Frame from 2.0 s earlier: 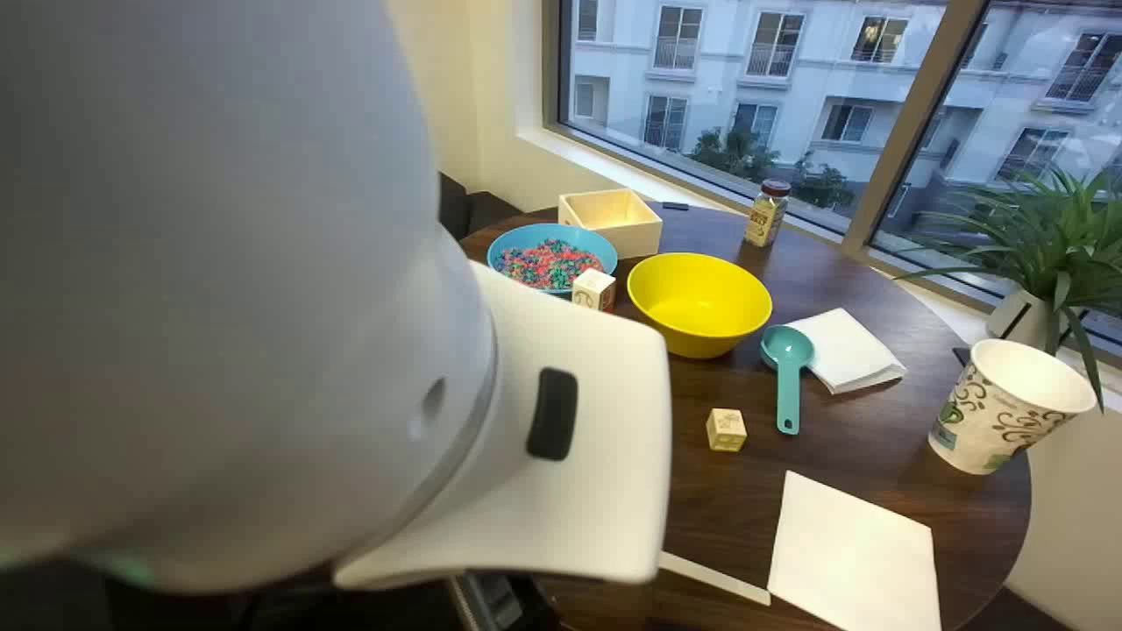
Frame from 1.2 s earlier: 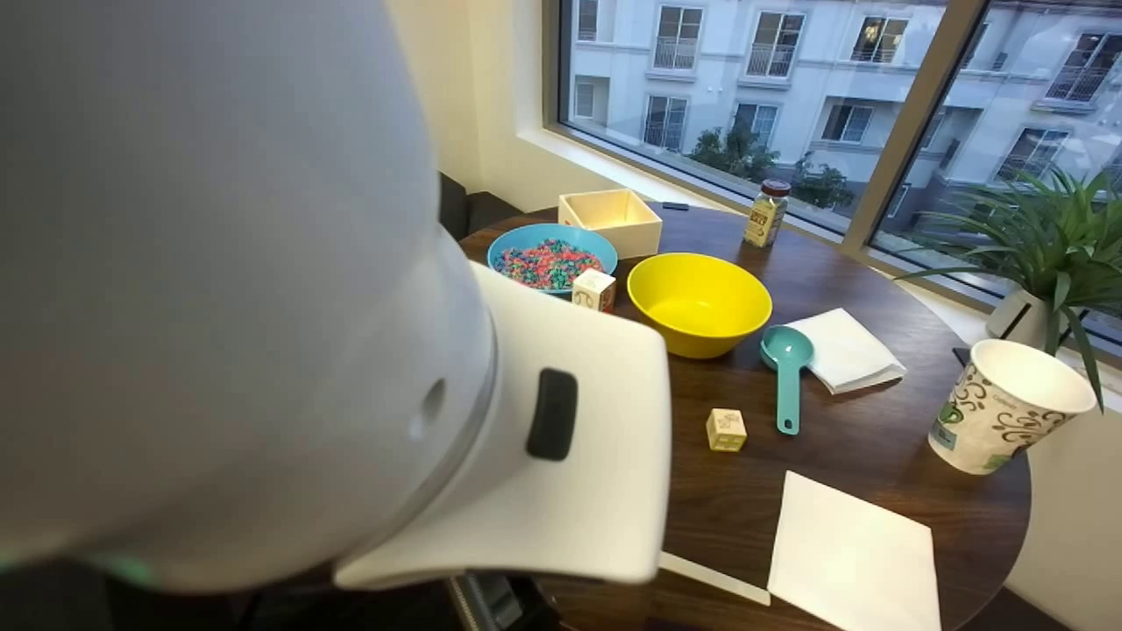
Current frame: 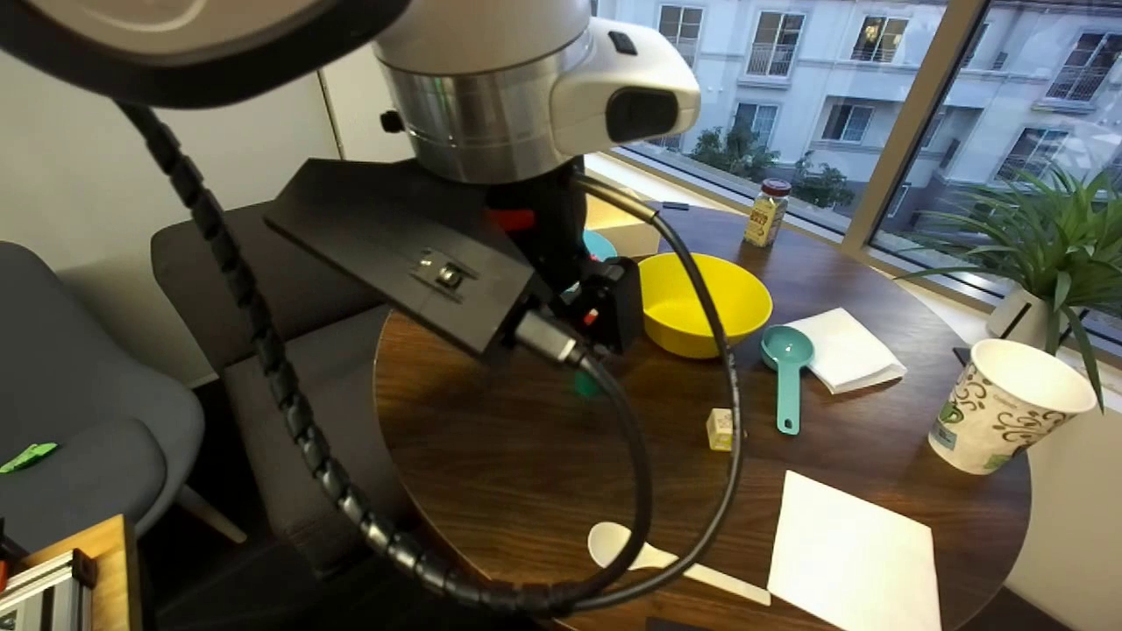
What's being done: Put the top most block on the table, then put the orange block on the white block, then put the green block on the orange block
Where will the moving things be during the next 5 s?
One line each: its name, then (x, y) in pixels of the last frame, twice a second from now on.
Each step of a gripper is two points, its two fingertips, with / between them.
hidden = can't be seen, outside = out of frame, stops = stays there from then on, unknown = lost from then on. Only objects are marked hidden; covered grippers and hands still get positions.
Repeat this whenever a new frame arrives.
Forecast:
white letter block: hidden (594, 293) (594, 293) (594, 293) (593, 292) (583, 288) (553, 274) (523, 259) (498, 257) (484, 287) (470, 317)
gripper: (593, 362)/(505, 314) (627, 315)/(539, 283) (628, 290)/(545, 262) (624, 295)/(544, 266) (621, 301)/(544, 271) (600, 303)/(566, 290) (600, 304)/(572, 292) (577, 251)/(548, 241) (502, 277)/(471, 266) (494, 286)/(463, 275) (482, 327)/(455, 314)

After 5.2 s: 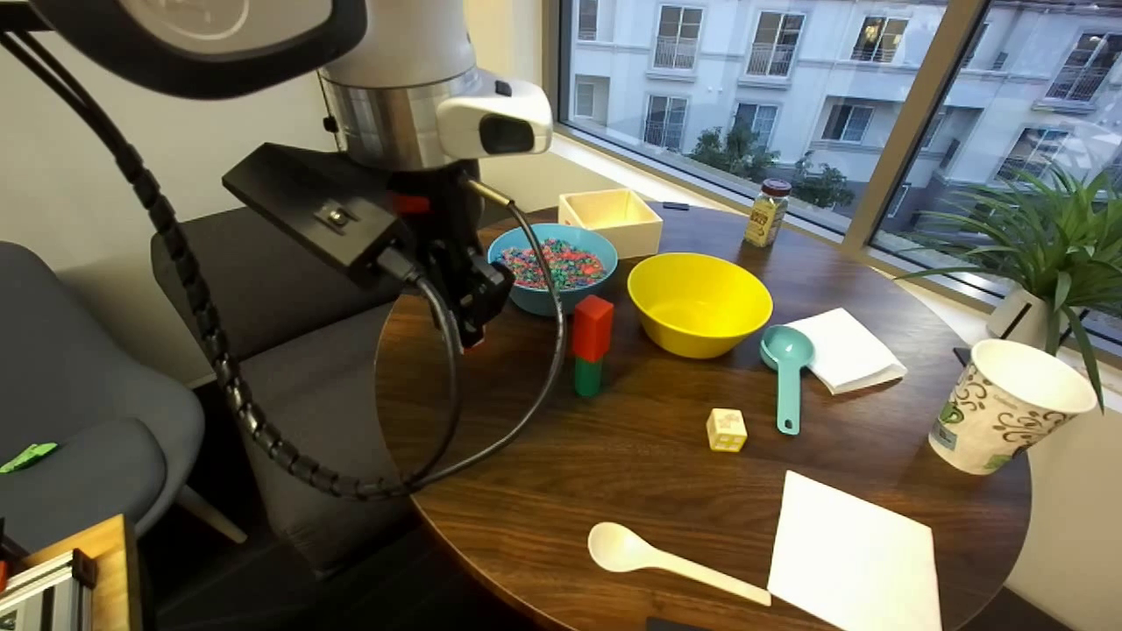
white letter block: (465, 330) (480, 360) (499, 384) (503, 389) stops
gripper: (473, 343)/(450, 328) (489, 381)/(471, 363) (506, 395)/(489, 378) (509, 405)/(491, 387) (538, 390)/(492, 347) (549, 316)/(492, 274) (567, 290)/(503, 254) (603, 312)/(537, 271) (610, 329)/(546, 285) (618, 331)/(554, 289) (617, 328)/(573, 300)

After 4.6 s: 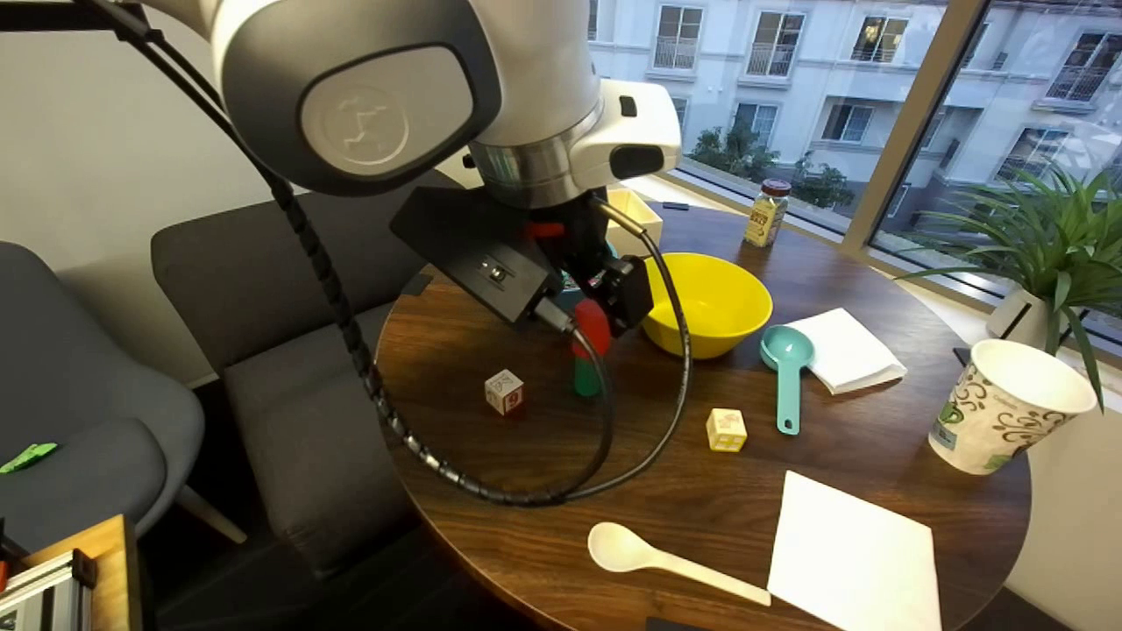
orange rectangular block: (593, 328) (591, 328) (592, 325) (580, 307) (540, 312) (499, 326) (479, 347) (480, 356) (496, 359) stops
gripper: (620, 330)/(556, 290) (615, 327)/(578, 303) (612, 324)/(589, 310) (610, 300)/(587, 285) (559, 303)/(537, 287) (516, 322)/(499, 306) (497, 344)/(482, 327) (498, 353)/(482, 336) (514, 355)/(497, 340) stops

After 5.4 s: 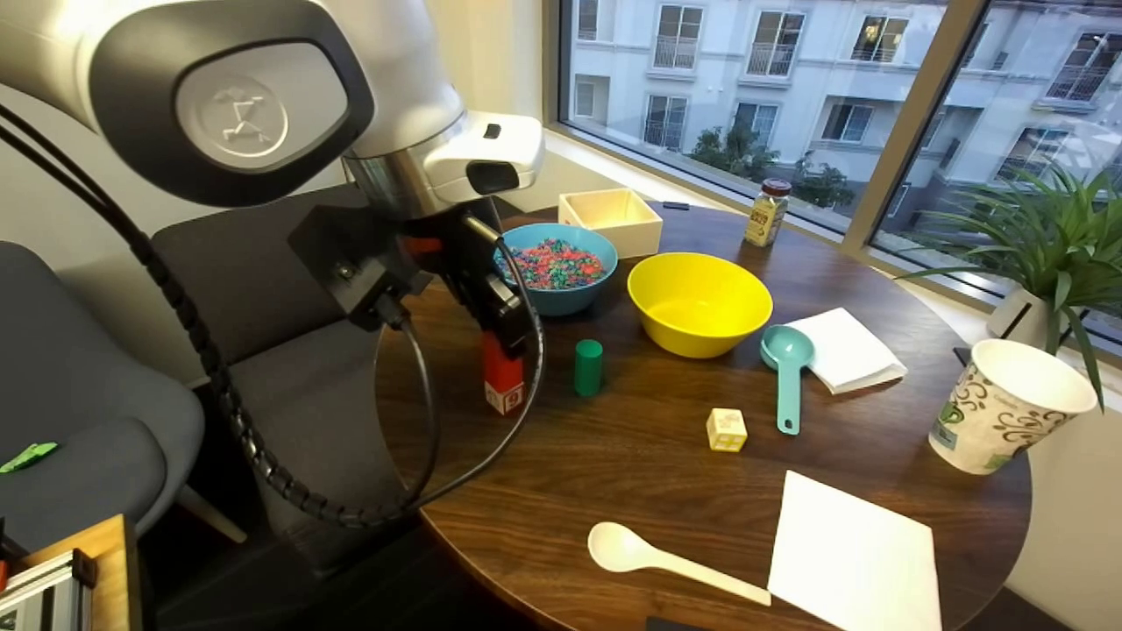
green cylinder block: (587, 368) (587, 368) (587, 368) (587, 368) (587, 368) (587, 368) (587, 368) (587, 367) (585, 360) (577, 339) (557, 294)
gripper: (517, 354)/(500, 341) (516, 358)/(499, 344) (517, 357)/(500, 343) (523, 363)/(490, 336) (544, 352)/(495, 313) (580, 362)/(535, 315) (599, 372)/(558, 323) (608, 372)/(576, 332) (601, 368)/(588, 351) (595, 343)/(581, 327) (573, 286)/(557, 274)

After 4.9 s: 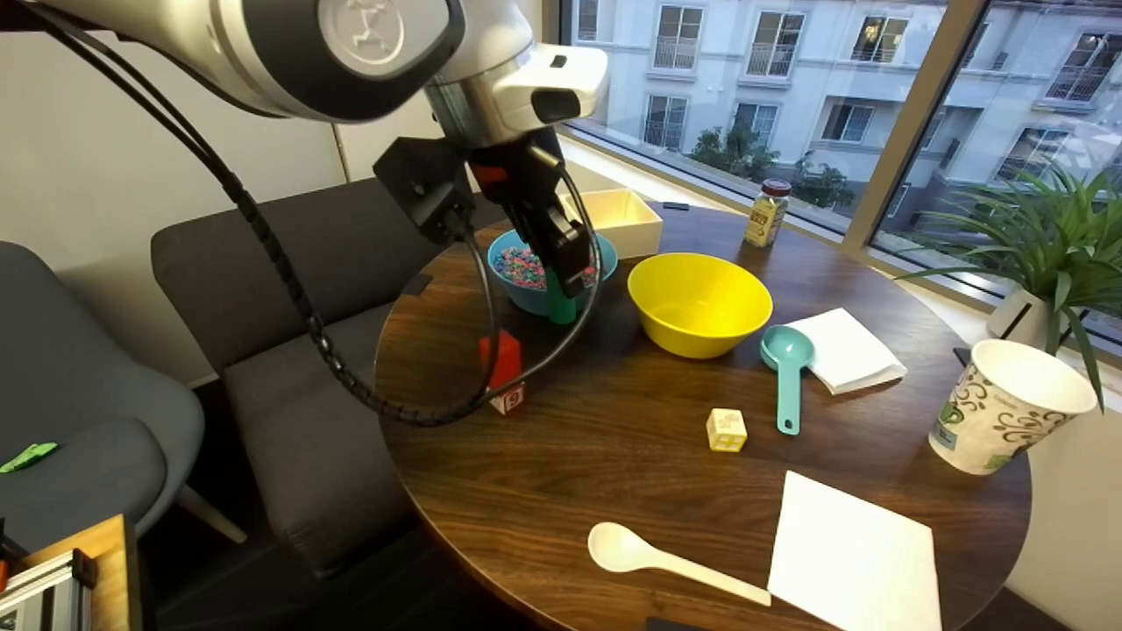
green cylinder block: (561, 294) (529, 294) (496, 294) (486, 312) (496, 315) stops
gripper: (575, 292)/(560, 279) (550, 275)/(534, 263) (513, 290)/(501, 276) (501, 309)/(493, 293) (509, 311)/(502, 294) (507, 317)/(500, 299) stops

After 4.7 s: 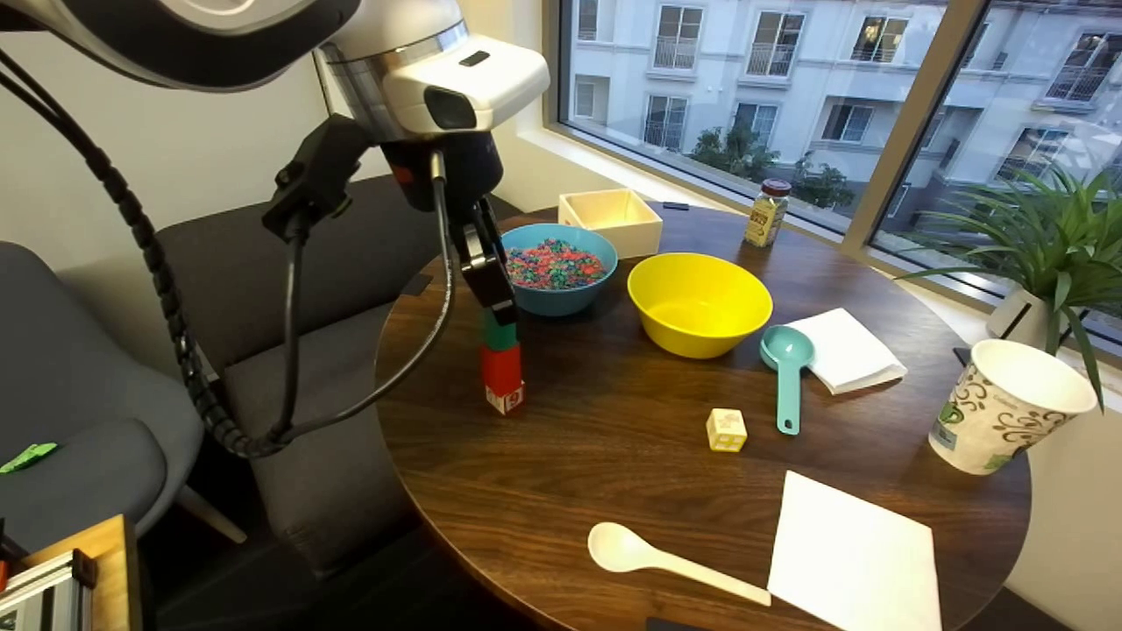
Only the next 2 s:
gripper: (512, 321)/(507, 302) (513, 321)/(508, 301) (516, 330)/(503, 290) (519, 314)/(500, 263) (528, 213)/(506, 169)

